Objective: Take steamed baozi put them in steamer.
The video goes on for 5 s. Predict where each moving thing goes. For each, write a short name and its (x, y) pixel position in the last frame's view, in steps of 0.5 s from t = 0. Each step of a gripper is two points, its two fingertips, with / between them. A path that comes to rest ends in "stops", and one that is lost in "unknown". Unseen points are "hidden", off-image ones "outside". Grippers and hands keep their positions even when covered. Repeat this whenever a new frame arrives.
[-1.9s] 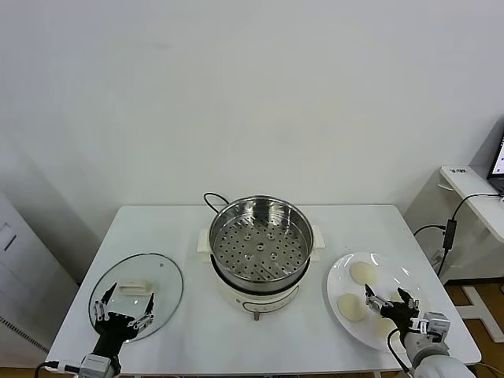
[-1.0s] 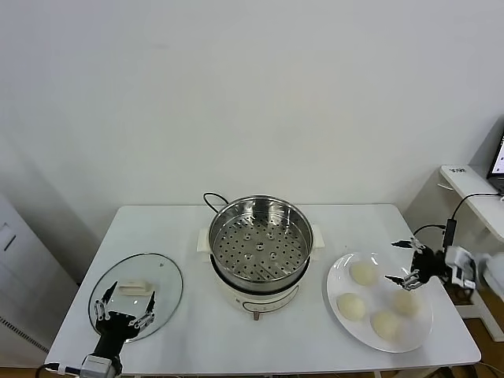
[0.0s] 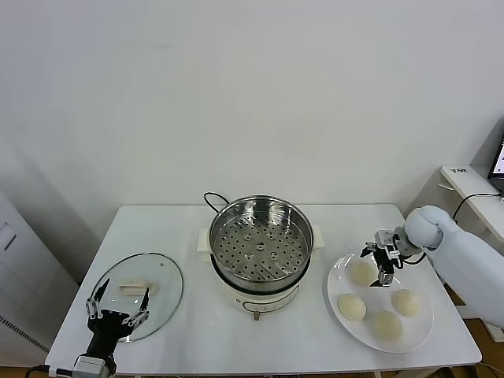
white baozi: (363, 273) (362, 272) (358, 252) (321, 219) (276, 205) (257, 218) (256, 223) stops
robot's left gripper: (111, 280)/(148, 288) (109, 279)/(146, 287) (106, 278)/(144, 286) (100, 278)/(139, 285) (94, 275)/(134, 283) (93, 275)/(133, 282) (91, 273)/(132, 280) stops
robot's right gripper: (360, 257)/(367, 284) (361, 263)/(366, 280) (357, 241)/(362, 253) (302, 188)/(311, 199) (261, 206)/(273, 212) (246, 218)/(261, 224) (240, 212)/(266, 223) (286, 182)/(303, 207) (343, 226)/(354, 254) (349, 272)/(361, 302) (348, 289)/(359, 319)

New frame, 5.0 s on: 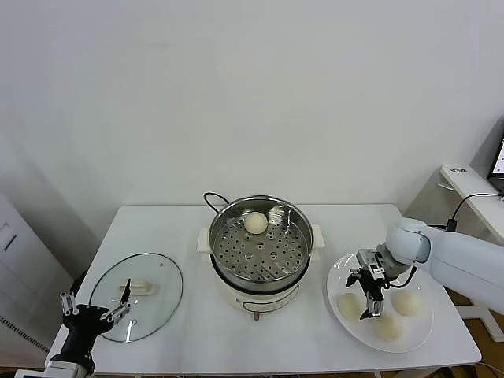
white baozi: (351, 306) (350, 306) (352, 278) (318, 230) (264, 237) (235, 247) (233, 247) stops
robot's left gripper: (88, 271)/(129, 279) (87, 271)/(128, 279) (85, 268)/(127, 275) (87, 265)/(129, 273) (87, 264)/(129, 271) (88, 264)/(130, 270) (90, 263)/(132, 269) (91, 261)/(133, 268) (94, 263)/(136, 271) stops
robot's right gripper: (348, 289)/(359, 319) (350, 299)/(355, 314) (349, 263)/(351, 271) (309, 223)/(312, 232) (255, 239)/(257, 249) (233, 240)/(234, 253) (240, 222)/(241, 249) (306, 204)/(314, 232) (366, 256)/(380, 285) (381, 300)/(398, 331) (379, 312)/(393, 336)

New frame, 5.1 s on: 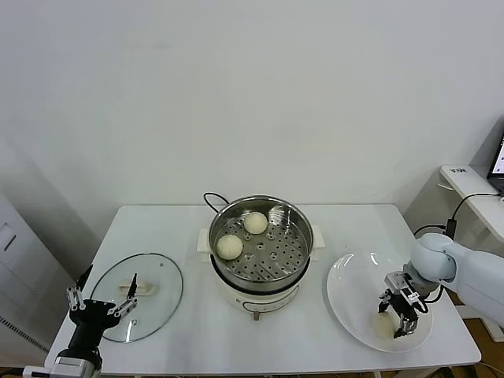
white baozi: (386, 324) (356, 274) (325, 223) (292, 248) (265, 268) stops
white baozi: hidden hidden (406, 302) (406, 302) (406, 302) (406, 302) (406, 302) (406, 302) (406, 302) (403, 299) (358, 243)
robot's left gripper: (94, 266)/(135, 274) (93, 264)/(135, 271) (89, 263)/(131, 270) (82, 264)/(125, 270) (81, 263)/(125, 269) (85, 259)/(128, 265) stops
robot's right gripper: (380, 314)/(392, 334) (373, 285)/(381, 297) (312, 218)/(322, 228) (268, 252)/(282, 256) (252, 267)/(273, 268) (260, 222)/(289, 236) (349, 218)/(365, 245) (390, 267)/(402, 296) (400, 286)/(412, 316) (397, 291)/(402, 305) (351, 225)/(354, 237)

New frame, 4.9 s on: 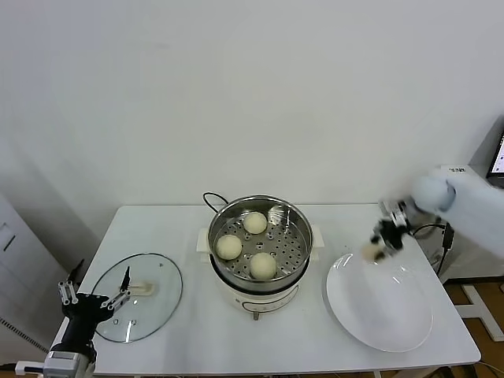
white baozi: (373, 251) (298, 209) (292, 229) (289, 236) stops
robot's left gripper: (85, 260)/(128, 267) (85, 261)/(128, 267) (85, 258)/(128, 265) (84, 259)/(127, 265) (85, 257)/(128, 263) (91, 252)/(134, 259) (92, 254)/(134, 262) (87, 263)/(123, 277) (123, 282)/(136, 301) (132, 279)/(136, 299) (130, 265)/(133, 284)
robot's right gripper: (366, 242)/(369, 254) (296, 206)/(300, 219) (289, 226)/(293, 240) (285, 227)/(292, 248) (275, 194)/(276, 221) (321, 143)/(298, 157) (368, 214)/(341, 216) (400, 277)/(369, 275) (413, 287)/(381, 284) (422, 294)/(389, 289) (429, 302)/(394, 296)

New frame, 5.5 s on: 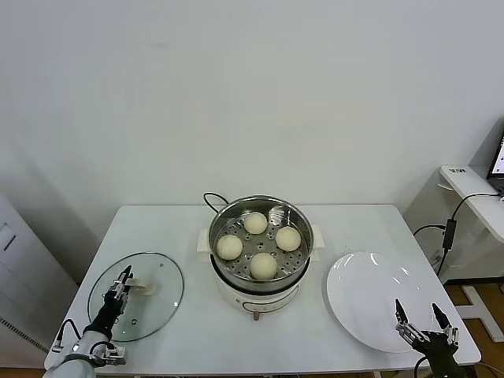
glass lid with cream handle: (136, 296) (120, 285) (117, 259) (157, 249) (206, 244) (255, 240) (263, 238) stops
robot's left gripper: (130, 266)/(133, 275) (119, 261)/(120, 263) (99, 233)/(100, 235) (161, 217)/(162, 219) (220, 209)/(220, 211) (254, 208)/(254, 210) (254, 208)/(254, 210) (253, 210)/(254, 212) (252, 207)/(256, 221) (225, 210)/(242, 234) (172, 206)/(203, 223)
robot's right gripper: (432, 305)/(397, 300) (430, 298)/(395, 293) (422, 289)/(388, 287) (426, 300)/(392, 299) (433, 314)/(399, 312) (431, 317)/(397, 315) (430, 319)/(396, 317) (429, 318)/(395, 316) (422, 314)/(389, 313) (410, 291)/(378, 292) (396, 261)/(365, 262)

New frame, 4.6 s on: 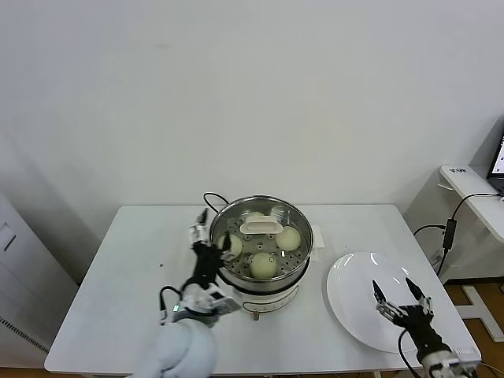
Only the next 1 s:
robot's left gripper: (212, 210)/(233, 233) (164, 208)/(197, 223) (137, 240)/(173, 248)
robot's right gripper: (406, 283)/(375, 284) (395, 259)/(364, 260) (390, 260)/(360, 261)

